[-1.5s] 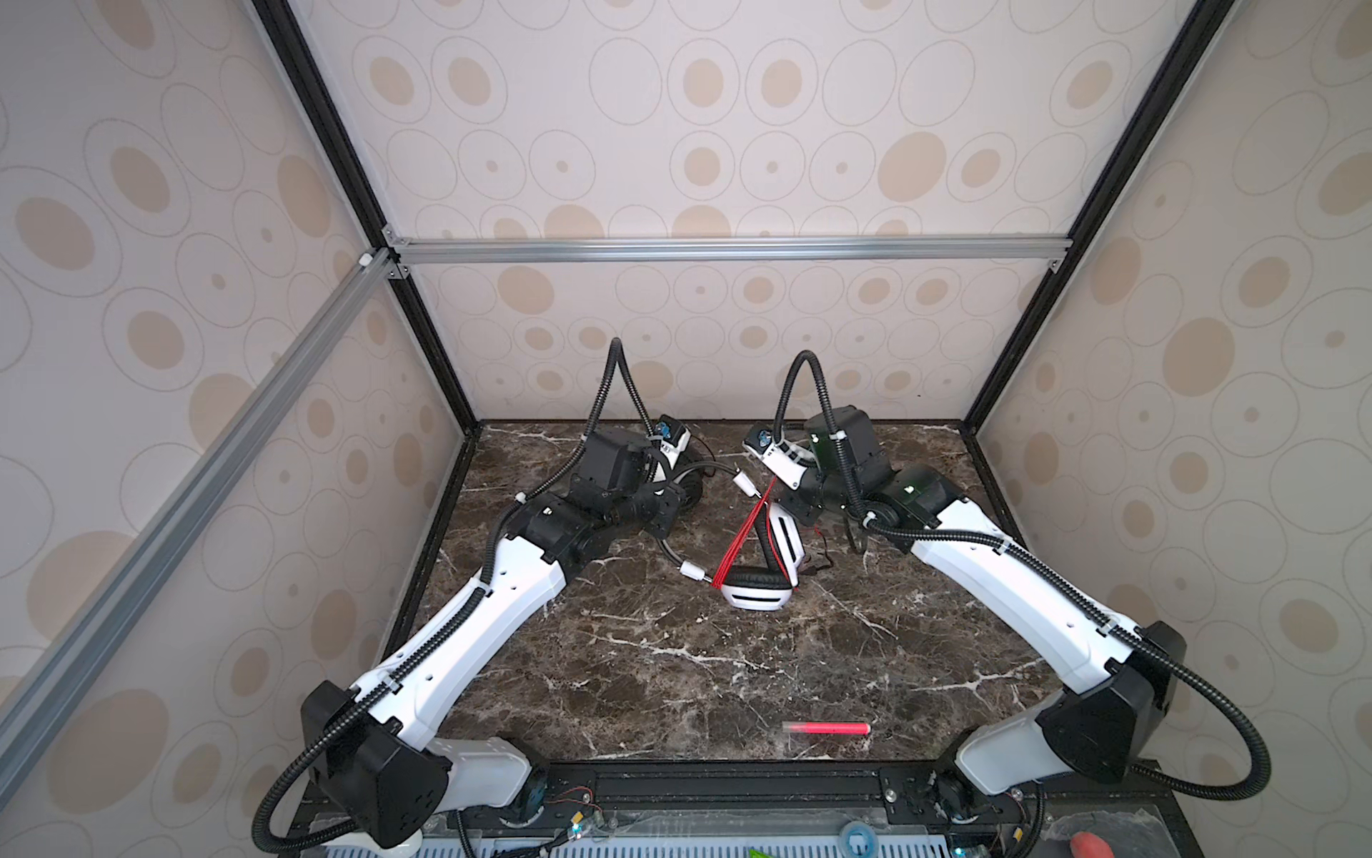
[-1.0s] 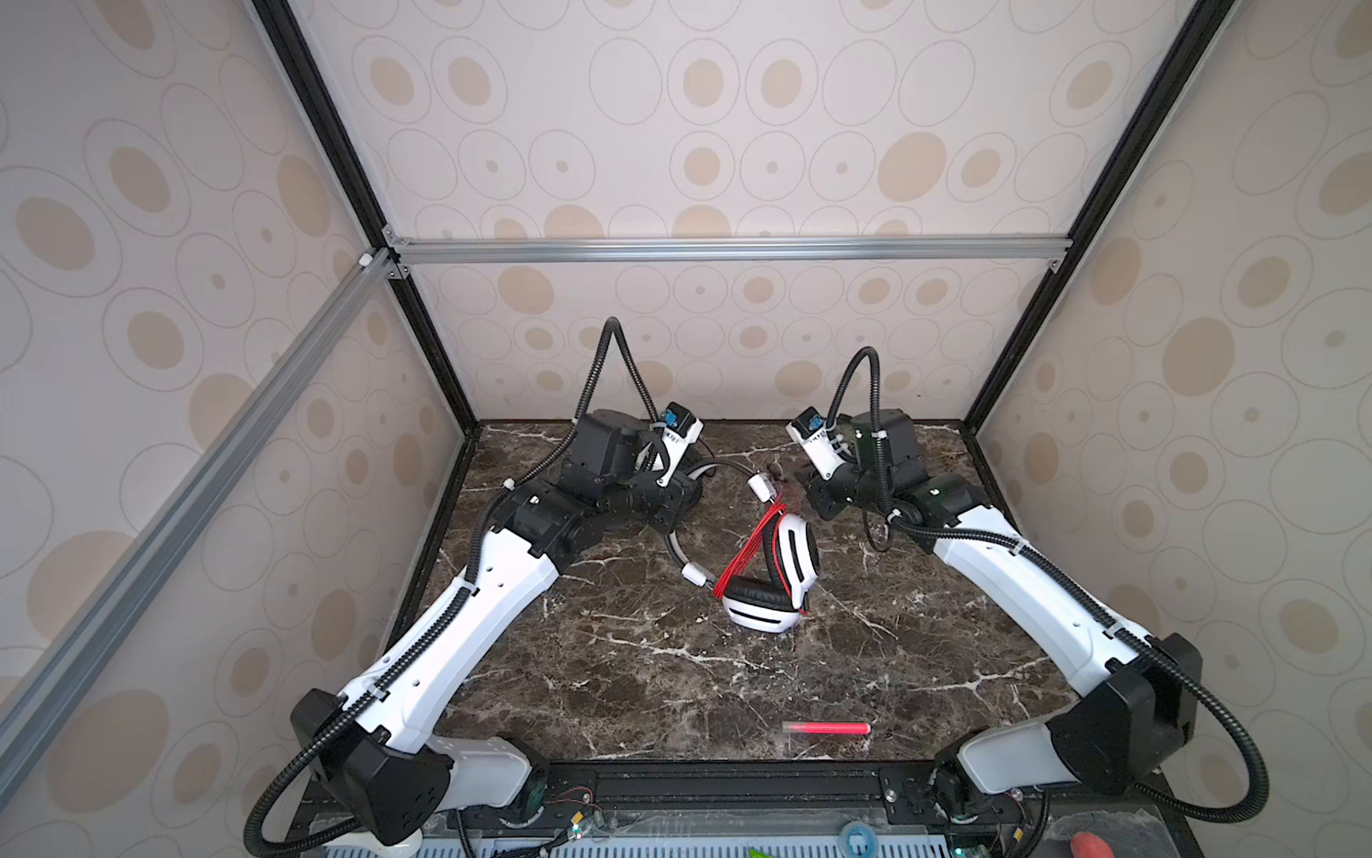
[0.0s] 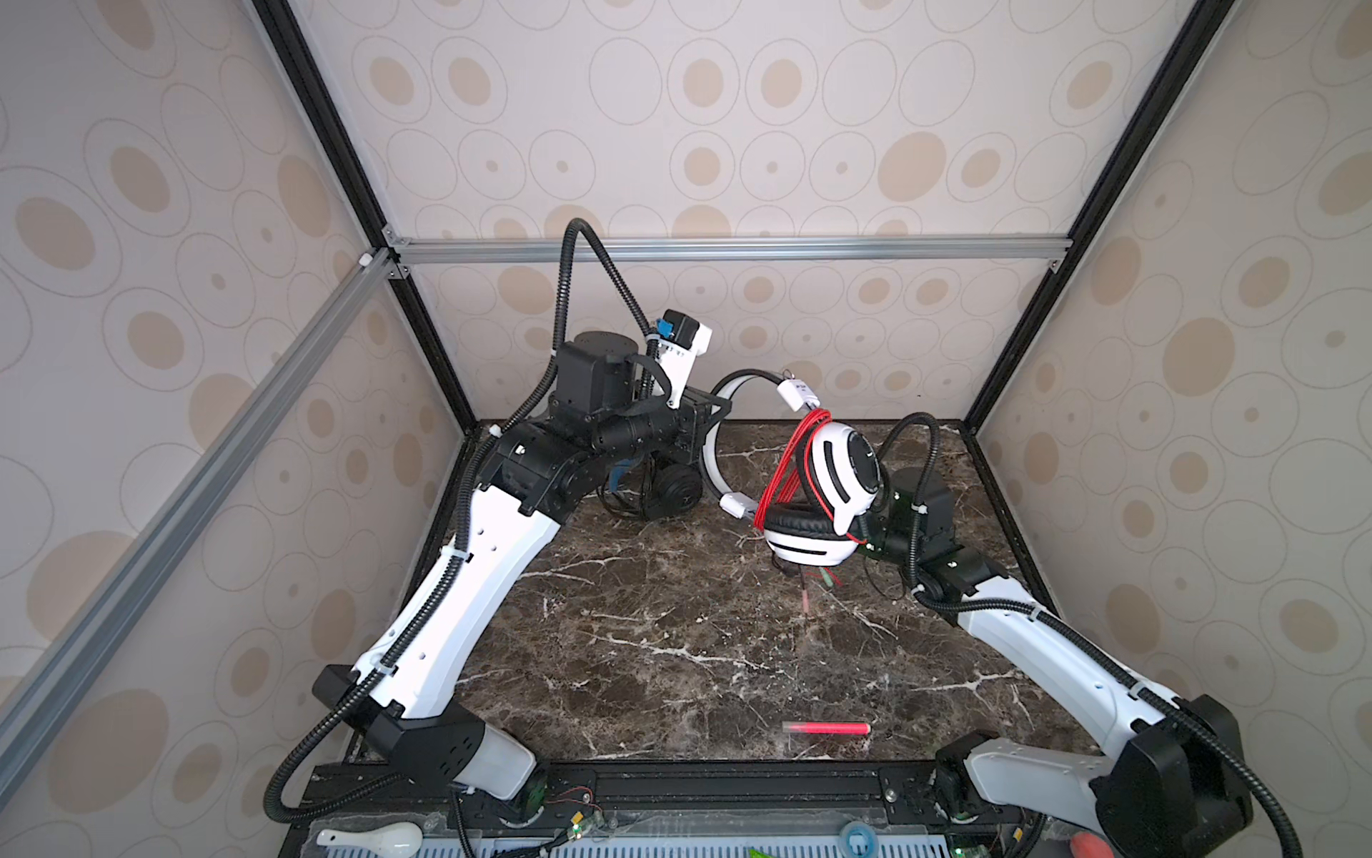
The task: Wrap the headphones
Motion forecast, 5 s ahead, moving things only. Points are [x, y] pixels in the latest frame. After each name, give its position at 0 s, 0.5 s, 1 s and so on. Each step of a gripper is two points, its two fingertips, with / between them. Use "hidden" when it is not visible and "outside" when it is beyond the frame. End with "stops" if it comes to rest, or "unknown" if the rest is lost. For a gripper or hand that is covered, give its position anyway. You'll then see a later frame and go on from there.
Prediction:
white headphones with red cable: [804, 480] [809, 470] [813, 460] [812, 457] [809, 457] [809, 457] [811, 455] [812, 451] [812, 445] [815, 431] [818, 423]
left gripper: [731, 403]/[722, 412] [735, 394]/[726, 403] [739, 384]/[730, 395] [736, 383]/[728, 394] [732, 383]/[725, 393] [732, 382]/[726, 393] [735, 380]/[728, 390] [737, 376]/[729, 387] [737, 370]/[729, 381] [740, 358]/[731, 369] [743, 351]/[735, 362]
right gripper: [825, 530]/[825, 536] [810, 538]/[810, 545] [795, 547]/[795, 553] [796, 553]/[796, 559] [812, 557]/[812, 565] [831, 551]/[831, 561] [839, 553]/[838, 567] [832, 560]/[827, 576] [820, 565]/[809, 579] [819, 563]/[808, 578] [811, 551]/[801, 565]

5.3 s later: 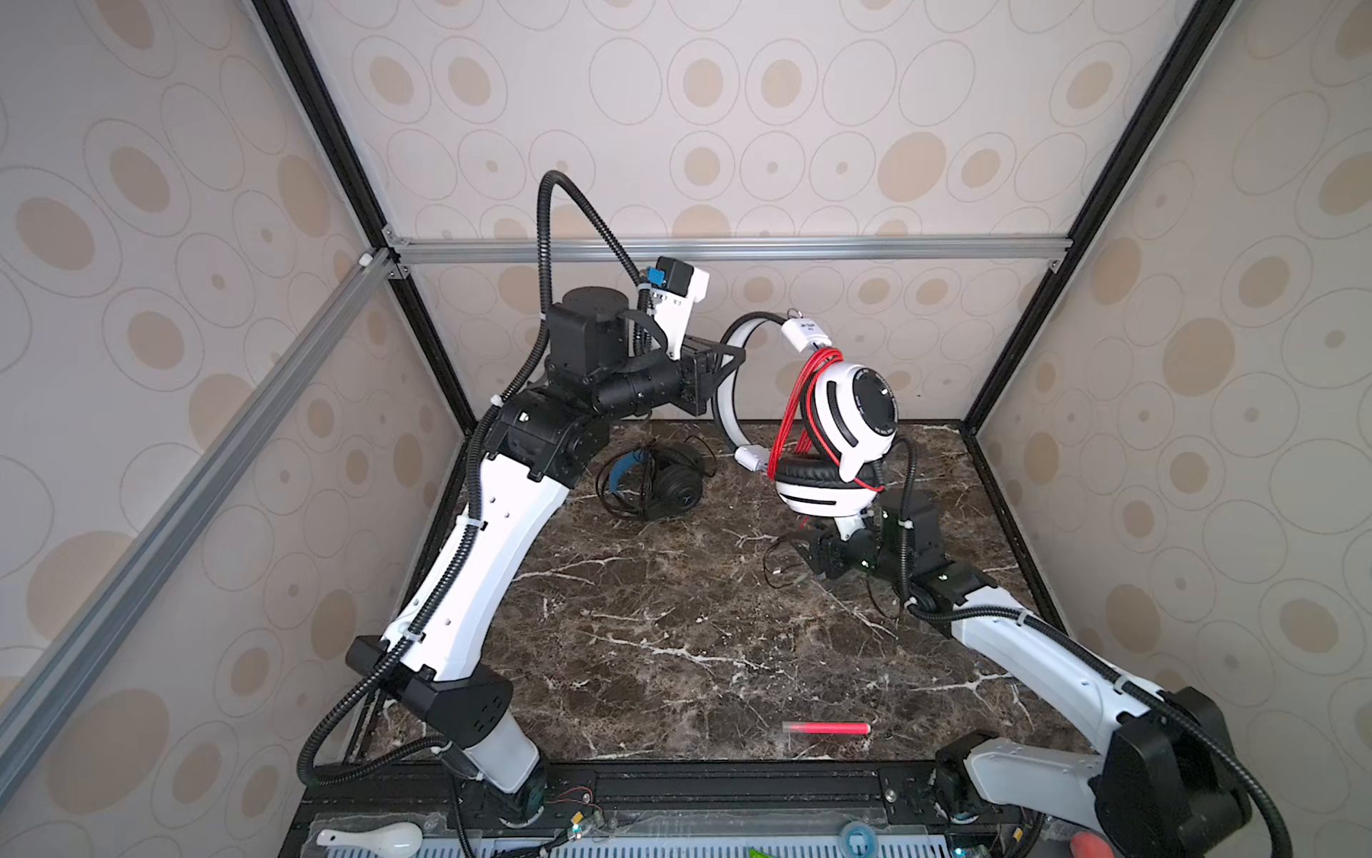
white headphones with red cable: [819, 423] [821, 416] [821, 408] [821, 410] [821, 405] [821, 403] [817, 398] [811, 391] [806, 386] [800, 380] [791, 380]
left gripper: [746, 350]/[737, 360] [746, 343]/[737, 354] [742, 335]/[735, 345] [742, 335]/[735, 345] [742, 332]/[735, 343] [740, 332]/[733, 343] [736, 328]/[730, 339] [731, 323]/[724, 334] [725, 322]/[718, 332] [718, 320]/[712, 330] [710, 320]/[703, 330]
right gripper: [802, 538]/[793, 549] [765, 495]/[757, 508] [765, 526]/[757, 536] [767, 536]/[759, 547] [770, 541]/[763, 551] [776, 536]/[772, 545] [781, 553]/[777, 560] [782, 566]/[778, 572] [782, 575]/[778, 581] [782, 581]/[778, 588] [785, 590]/[782, 596]

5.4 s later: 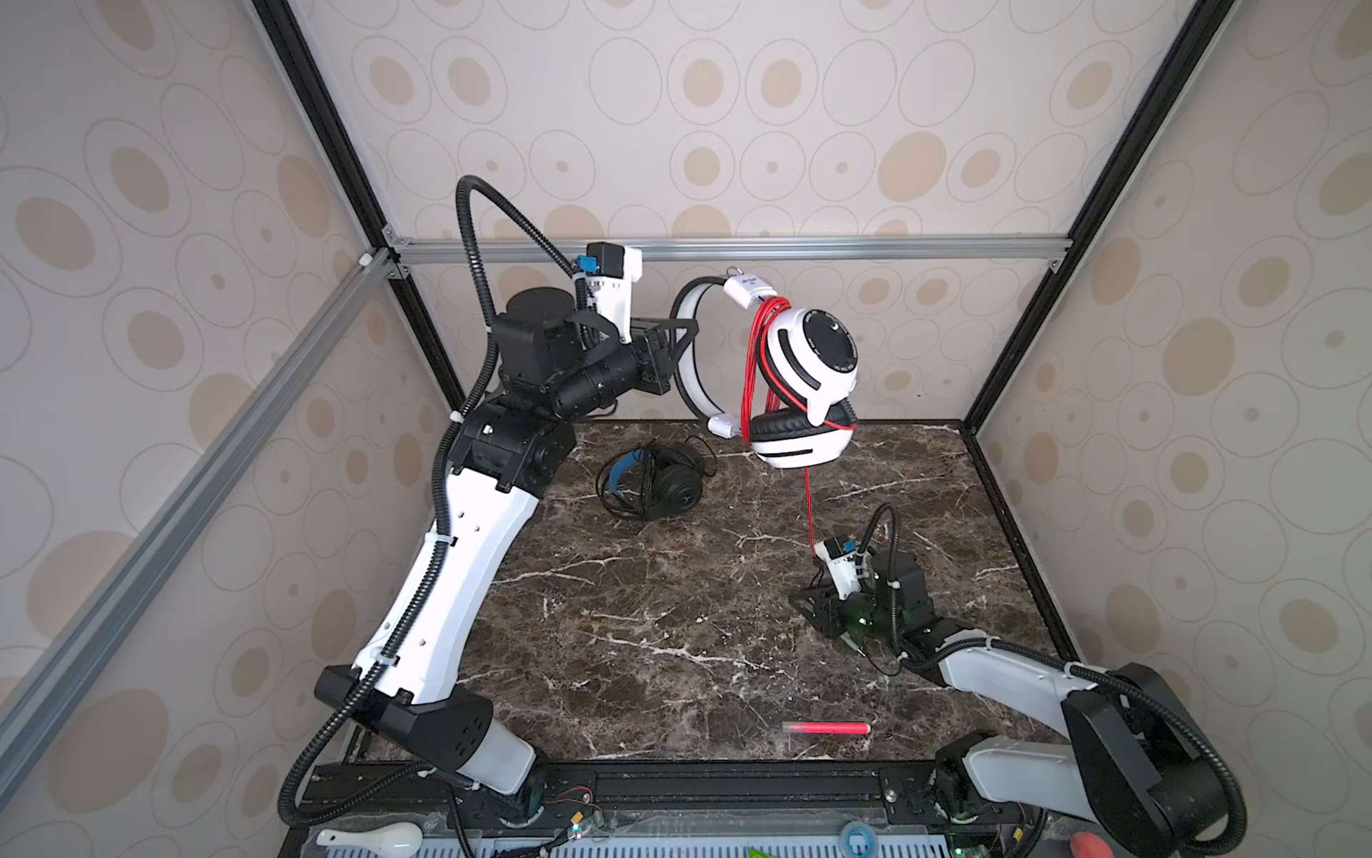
white headphones with red cable: [782, 373] [772, 373] [744, 360] [736, 357] [729, 354] [736, 359] stops
left gripper: [699, 322]/[692, 332] [688, 324]/[682, 335] [650, 315]/[643, 326] [642, 315]/[636, 326] [635, 315]/[628, 326] [645, 321]/[639, 331] [654, 328]/[648, 339] [656, 328]/[649, 339] [658, 325]/[651, 335] stops
right gripper: [789, 594]/[787, 601] [791, 594]/[789, 601] [800, 588]/[795, 596] [796, 580]/[789, 590] [793, 573]/[782, 583] [769, 558]/[758, 570] [750, 546]/[739, 559] [736, 541]/[725, 556] stops

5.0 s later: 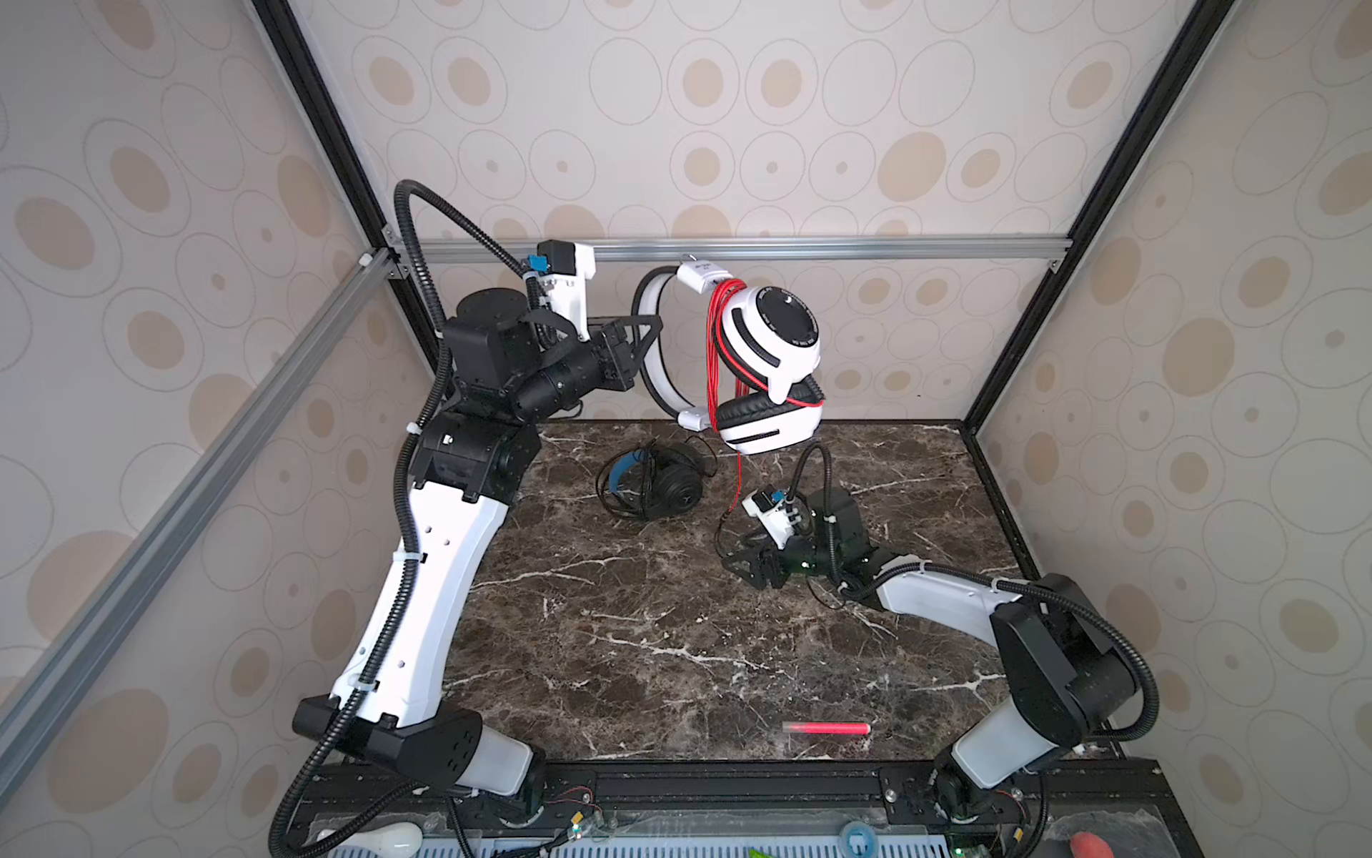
right gripper: [733, 549]/[720, 564] [733, 551]/[720, 566] [725, 545]/[714, 562] [722, 551]/[712, 568] [730, 562]/[719, 579] [731, 561]/[719, 578] [721, 567]/[708, 584] [715, 575]/[704, 591] [710, 577]/[701, 589] [712, 573]/[705, 579] [718, 577]/[714, 583]

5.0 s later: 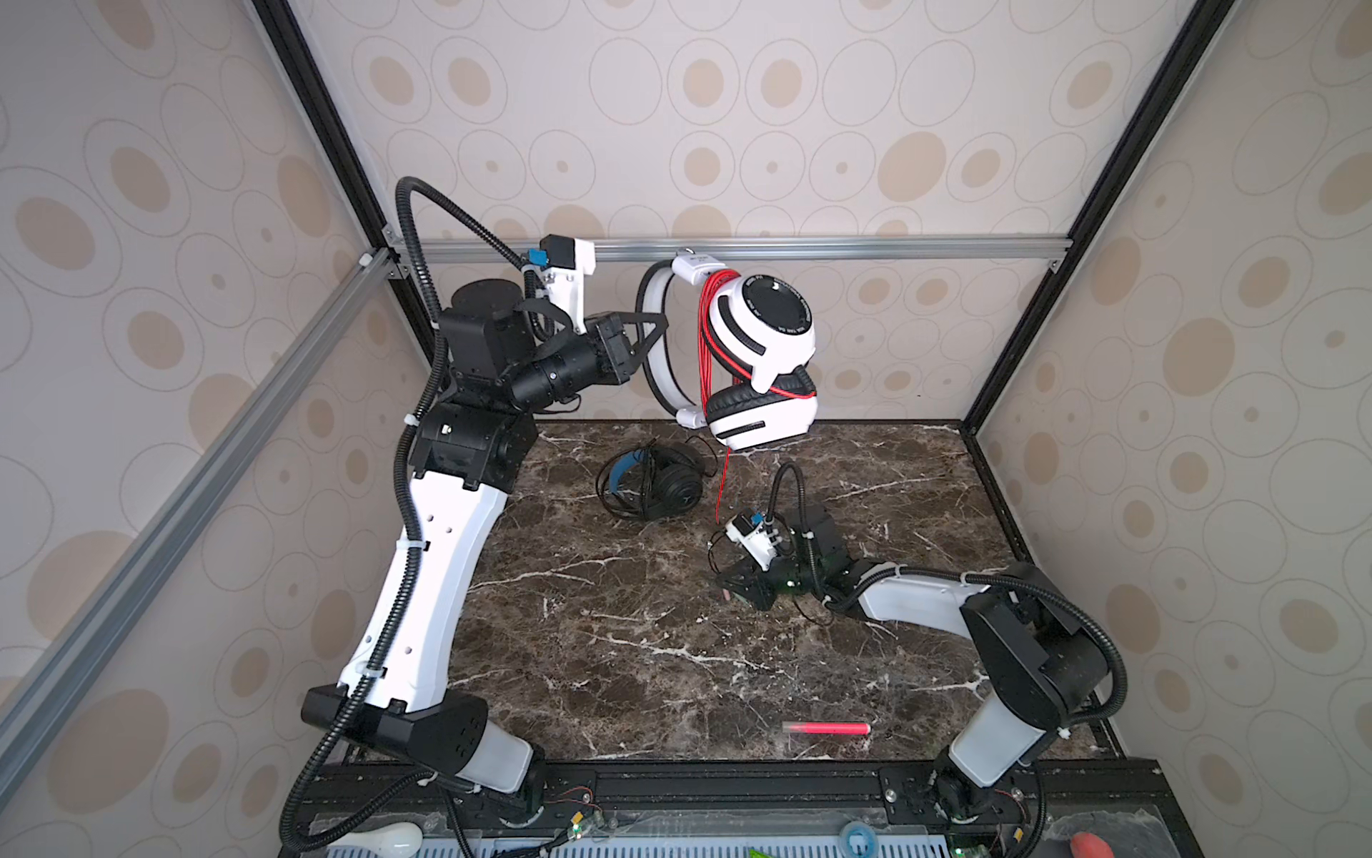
white headphones with red cable: [742, 354] [707, 328] [686, 317] [675, 335] [672, 399] [694, 462] [719, 520] [739, 553] [754, 556] [778, 493] [791, 431]
left gripper: [667, 315]/[660, 326] [613, 313]/[609, 324] [595, 319]/[595, 329] [586, 332]/[588, 343] [603, 390]/[604, 400] [631, 443]/[631, 454] [653, 485]/[653, 496] [663, 504]/[660, 515] [682, 495]/[678, 505] [701, 440]/[695, 450] [710, 388]/[703, 399]
right gripper: [718, 577]/[714, 583] [767, 592]/[763, 598] [775, 621]/[772, 627] [753, 634]/[751, 640] [758, 588]/[756, 595] [758, 515]/[756, 522] [762, 432]/[759, 438] [809, 400]/[807, 407] [812, 460]/[812, 466] [821, 513]/[821, 519] [800, 498]/[798, 504]

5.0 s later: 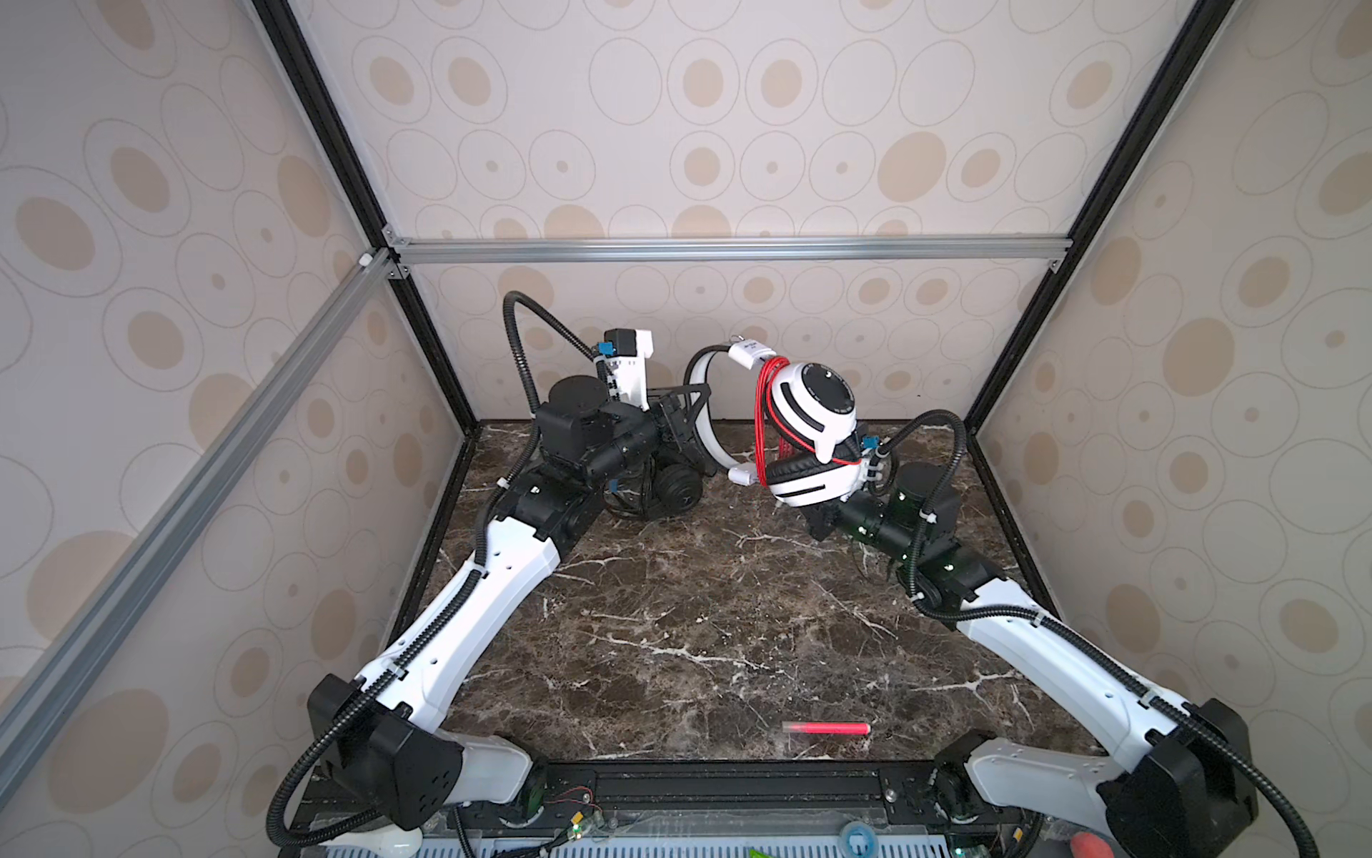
white headphones with red cable: [791, 431] [791, 393] [779, 397] [779, 406] [775, 429] [771, 455] [777, 480] [783, 495] [786, 506] [785, 514] [780, 523]
left gripper: [710, 388]/[703, 399] [699, 382]/[695, 393] [694, 389]/[693, 400] [703, 396]/[703, 407] [708, 410]/[707, 421] [705, 429]/[702, 440] [707, 447]/[705, 458] [714, 454]/[712, 465] [716, 460]/[714, 471] stops
right gripper: [800, 498]/[798, 504] [776, 476]/[774, 483] [778, 490]/[775, 496] [769, 497]/[767, 504] [757, 489]/[755, 495] [755, 494]/[752, 500] [758, 515]/[756, 522] [766, 528]/[764, 535] stops

